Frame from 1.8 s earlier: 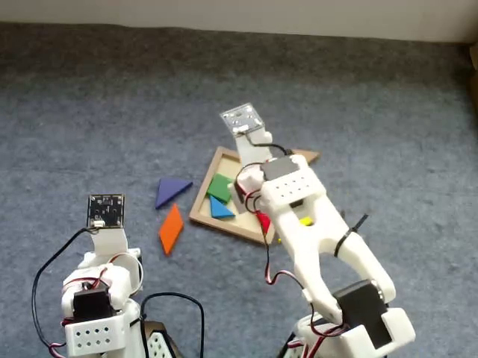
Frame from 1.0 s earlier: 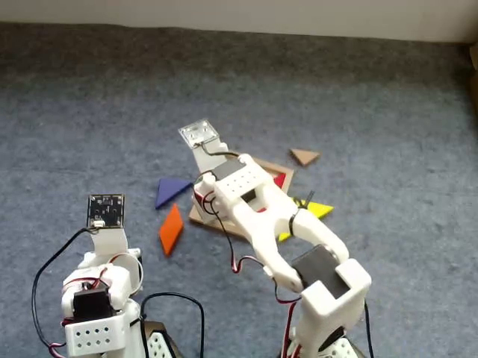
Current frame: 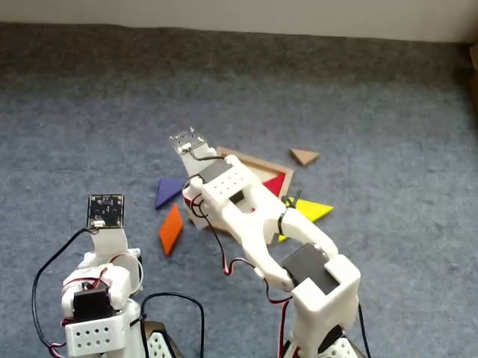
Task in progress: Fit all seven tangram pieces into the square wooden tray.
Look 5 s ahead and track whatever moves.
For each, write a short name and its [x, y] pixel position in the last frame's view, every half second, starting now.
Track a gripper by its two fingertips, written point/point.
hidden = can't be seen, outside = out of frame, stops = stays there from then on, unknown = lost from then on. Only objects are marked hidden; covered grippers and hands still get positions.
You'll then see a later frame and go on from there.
small blue triangle: hidden hidden hidden hidden [247, 206] [247, 206] [247, 206] hidden hidden [264, 203] [264, 203]
right gripper: [212, 216]/[231, 206] [216, 216]/[231, 206] [217, 215]/[231, 206] [215, 216]/[229, 207] [229, 213]/[243, 204] [239, 210]/[254, 202] [240, 208]/[254, 200] [247, 207]/[261, 199] [260, 209]/[273, 199] [259, 204]/[274, 194] [261, 199]/[279, 192]

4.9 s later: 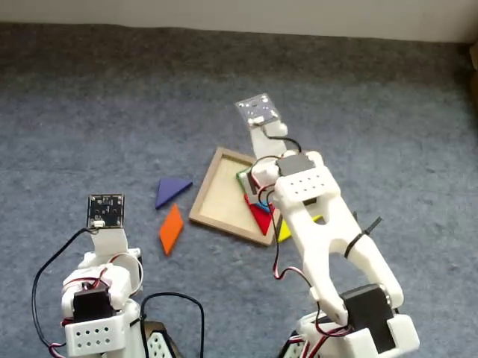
small blue triangle: [264, 203] hidden hidden [265, 194] hidden hidden hidden hidden hidden [267, 171] [267, 171]
right gripper: [261, 198]/[279, 190] [261, 205]/[278, 198] [267, 201]/[283, 193] [269, 200]/[285, 191] [264, 200]/[280, 192] [265, 197]/[279, 187] [268, 193]/[280, 182] [270, 189]/[281, 177] [270, 177]/[280, 166] [279, 166]/[293, 152] [322, 200]/[342, 189]

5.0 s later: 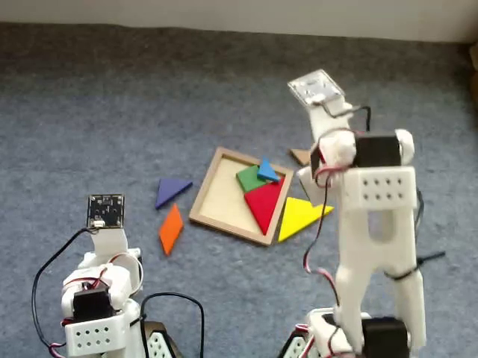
large yellow triangle: [301, 216] [301, 216] [301, 216] [301, 216] [301, 216] [294, 232] [294, 232] [293, 230] [299, 248] [305, 267] [307, 274]
right gripper: [322, 200]/[342, 189] [328, 219]/[350, 215] [335, 239]/[357, 240] [320, 200]/[343, 203] [306, 192]/[328, 195] [300, 216]/[320, 213] [304, 219]/[326, 215] [291, 211]/[315, 207] [300, 230]/[321, 223] [308, 250]/[327, 238] [310, 273]/[324, 255]

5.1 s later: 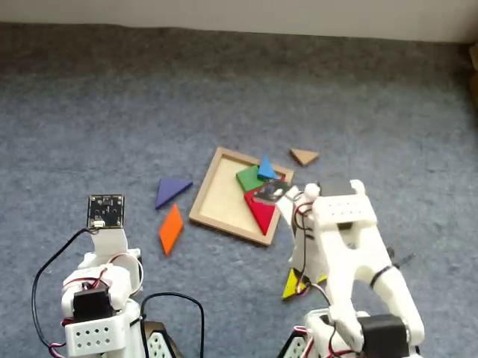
large yellow triangle: [307, 274] [305, 278] [302, 269] [310, 254] [311, 251] [311, 251] [312, 251] [314, 249] [315, 250] [313, 256] [313, 256]
right gripper: [309, 278]/[322, 259] [302, 292]/[314, 264] [297, 280]/[312, 254] [304, 261]/[323, 241] [302, 267]/[318, 242] [300, 269]/[315, 241] [300, 267]/[315, 240] [303, 262]/[317, 239] [305, 260]/[319, 238] [305, 260]/[321, 238] [297, 269]/[313, 246]

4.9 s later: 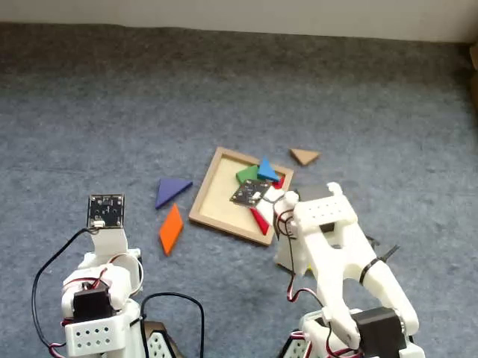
large yellow triangle: [313, 256] [313, 256] [313, 256] [313, 256] [312, 256] [311, 255] [307, 252] [298, 249] [295, 253] stops
right gripper: [297, 268]/[312, 246] [299, 271]/[314, 248] [301, 273]/[316, 250] [299, 273]/[314, 249] [297, 273]/[312, 248] [297, 270]/[311, 247] [296, 266]/[310, 243] [292, 259]/[305, 237] [284, 253]/[300, 233] [283, 273]/[300, 251] [283, 276]/[299, 254]

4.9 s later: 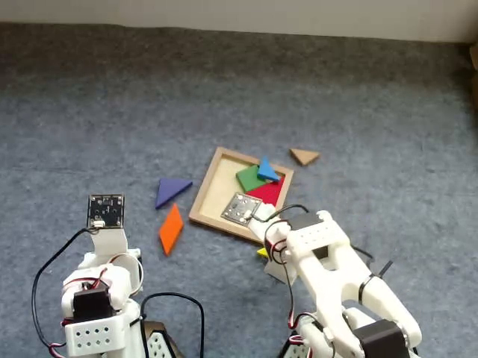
large yellow triangle: [295, 253] [292, 258] [290, 263] [289, 264] [289, 264] [289, 263] [282, 245] [265, 232] [247, 220] [230, 207] [231, 210]
right gripper: [283, 276]/[300, 254] [282, 276]/[298, 254] [281, 277]/[297, 254] [280, 277]/[296, 255] [280, 278]/[296, 256] [280, 275]/[295, 254] [275, 260]/[290, 238] [258, 246]/[272, 225] [240, 231]/[254, 212] [223, 217]/[237, 198] [224, 219]/[237, 201]

